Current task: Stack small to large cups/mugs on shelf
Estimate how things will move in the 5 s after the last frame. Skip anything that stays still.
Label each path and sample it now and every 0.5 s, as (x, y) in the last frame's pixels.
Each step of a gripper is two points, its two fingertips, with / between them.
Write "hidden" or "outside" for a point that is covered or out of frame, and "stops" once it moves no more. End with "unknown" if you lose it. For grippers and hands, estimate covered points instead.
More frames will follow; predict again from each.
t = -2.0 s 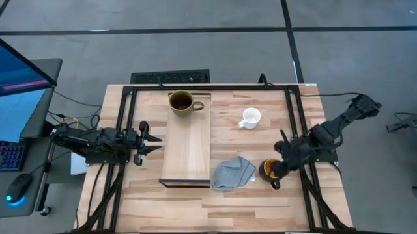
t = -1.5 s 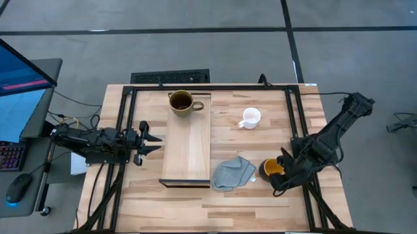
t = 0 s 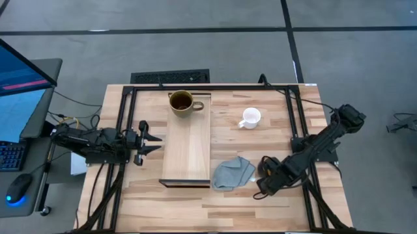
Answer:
black mug with yellow interior: (269, 170) (266, 163) (262, 155) (257, 143) (250, 126) (239, 118) (225, 117) (211, 116) (201, 122) (196, 130) (192, 133)
robot's right gripper: (271, 186)/(277, 184) (273, 183)/(276, 181) (270, 174)/(273, 172) (266, 157)/(268, 154) (261, 138)/(263, 135) (255, 126)/(256, 123) (242, 121)/(243, 118) (226, 125)/(226, 121) (217, 130)/(217, 126) (212, 136)/(212, 133) (208, 139)/(208, 135)

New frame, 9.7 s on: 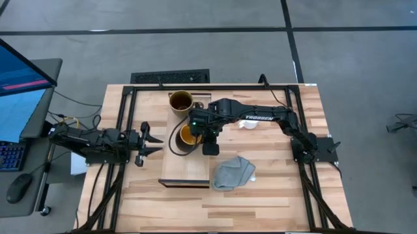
robot's right gripper: (204, 142)/(204, 138) (204, 144)/(204, 136) (204, 145)/(204, 136) (212, 144)/(212, 135) (224, 127)/(225, 118) (238, 114)/(241, 104) (245, 108)/(249, 100) (243, 106)/(248, 99) (233, 113)/(238, 108) (235, 124)/(239, 118) (243, 136)/(247, 130)

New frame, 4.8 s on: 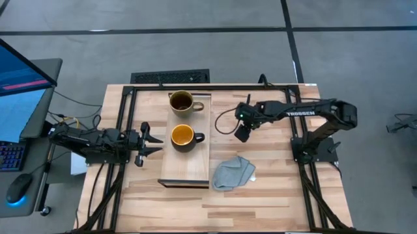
robot's right gripper: (239, 130)/(244, 125) (248, 141)/(253, 135) (251, 141)/(256, 135) (252, 139)/(257, 133) (250, 137)/(256, 132) (252, 137)/(258, 132) (251, 129)/(258, 125) (253, 126)/(259, 122) (249, 124)/(255, 120) (252, 123)/(253, 122) (252, 125)/(253, 124)

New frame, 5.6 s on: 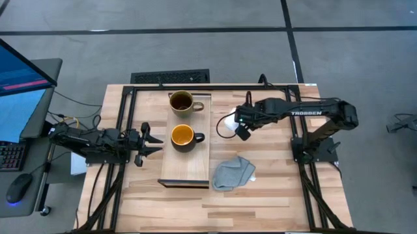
small white cup: (235, 120) (236, 120) (245, 117) (250, 115) (252, 114) (253, 114) (252, 115) (251, 117) (251, 118) (250, 122) (250, 122)
robot's right gripper: (248, 123)/(248, 123) (249, 124)/(249, 124) (257, 124)/(257, 124) (265, 118)/(265, 118) (267, 117)/(267, 117) (263, 118)/(264, 118) (262, 121)/(263, 120) (262, 122)/(263, 121) (262, 123)/(263, 121) (262, 124)/(264, 121) (263, 127)/(264, 123)

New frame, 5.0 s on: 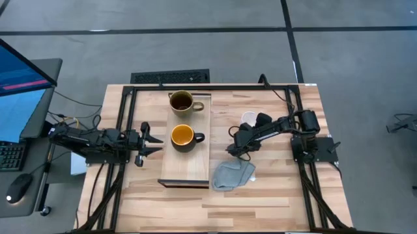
robot's right gripper: (263, 127)/(264, 123) (252, 130)/(254, 126) (255, 117)/(258, 113) (254, 109)/(257, 104) (262, 122)/(262, 118) (259, 115)/(260, 111) (267, 119)/(269, 114) (263, 120)/(265, 116) (262, 121)/(264, 114) (262, 122)/(263, 114) (261, 123)/(262, 116)

